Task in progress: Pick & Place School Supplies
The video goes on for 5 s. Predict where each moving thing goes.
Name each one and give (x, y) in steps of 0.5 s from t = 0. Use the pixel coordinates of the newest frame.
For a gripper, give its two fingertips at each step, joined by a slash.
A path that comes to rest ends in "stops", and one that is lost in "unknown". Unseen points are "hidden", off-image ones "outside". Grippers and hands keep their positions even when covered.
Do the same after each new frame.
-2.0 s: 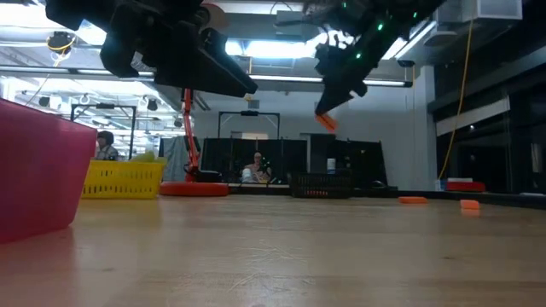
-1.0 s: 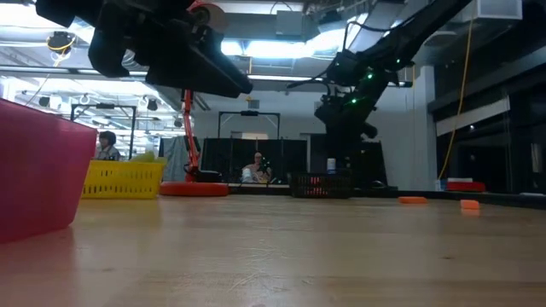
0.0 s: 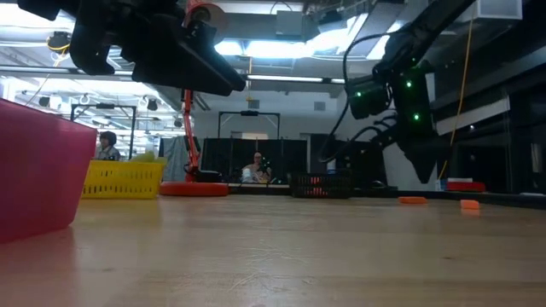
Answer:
orange eraser: (413, 200) (413, 200) (413, 200) (413, 200) (409, 197) (406, 196) (375, 192) (345, 189) (320, 186) stops
robot's right gripper: (428, 177)/(426, 174) (413, 187)/(411, 183) (413, 190)/(412, 188) (425, 204)/(421, 200) (416, 203)/(412, 196) (409, 199)/(408, 198) (341, 138)/(341, 138) (313, 152)/(314, 152) (331, 162)/(340, 162) (412, 150)/(414, 150) (467, 181)/(475, 181)

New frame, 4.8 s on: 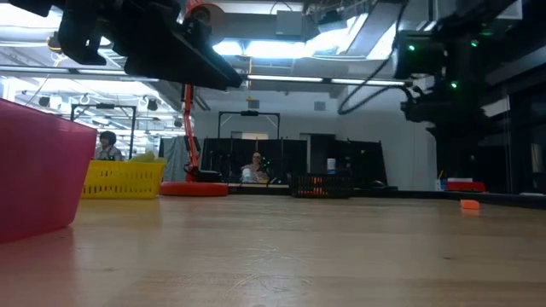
orange eraser: (469, 205) (469, 205) (467, 205) (460, 204) (470, 199) (481, 195) (492, 200) (502, 206) (502, 206) (500, 206) (464, 203)
robot's left gripper: (239, 84)/(227, 86) (241, 80)/(228, 83) (242, 78)/(229, 81) (244, 72)/(230, 75) (242, 75)/(228, 76) (238, 70)/(223, 71) (239, 71)/(223, 71) (239, 70)/(224, 70) (241, 66)/(225, 68) stops
robot's right gripper: (449, 168)/(452, 168) (474, 190)/(483, 188) (472, 200)/(480, 198) (436, 196)/(444, 195) (466, 206)/(473, 203) (471, 206)/(472, 205) (450, 178)/(450, 178) (498, 177)/(508, 170) (505, 209)/(522, 200) (503, 208)/(507, 207) (411, 163)/(411, 163)

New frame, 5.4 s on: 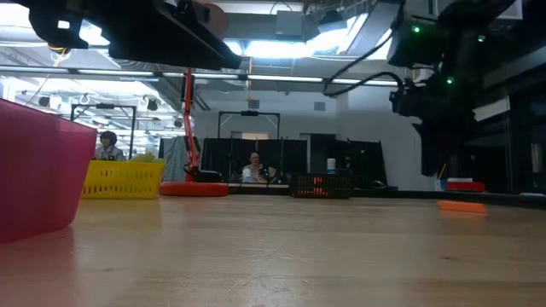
orange eraser: (462, 206) (462, 206) (410, 169) (362, 144) (326, 167) (311, 190) stops
robot's left gripper: (237, 64)/(221, 64) (238, 64)/(222, 64) (238, 64)/(222, 65) (239, 61)/(224, 61) (240, 63)/(226, 66) (230, 67)/(219, 71) (148, 57)/(134, 49) (171, 70)/(164, 66) (143, 72)/(134, 66) (137, 65)/(128, 59) (137, 65)/(128, 59)
robot's right gripper: (425, 169)/(428, 169) (458, 208)/(470, 207) (440, 194)/(443, 195) (355, 128)/(358, 129) (325, 158)/(328, 159) (317, 166)/(330, 170) (344, 109)/(348, 121) (384, 30)/(379, 49) (399, 13)/(391, 36) (416, 20)/(405, 37) (460, 31)/(439, 47)

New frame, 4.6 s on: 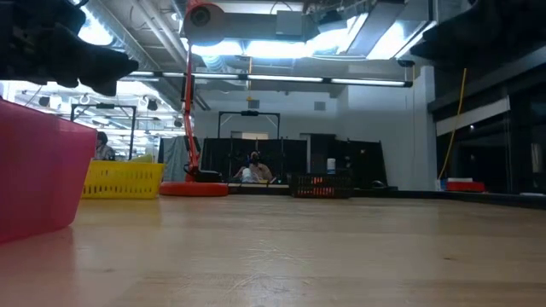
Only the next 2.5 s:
robot's right gripper: (422, 31)/(410, 46) (473, 32)/(447, 47) (499, 32)/(464, 43) (480, 41)/(452, 57) stops

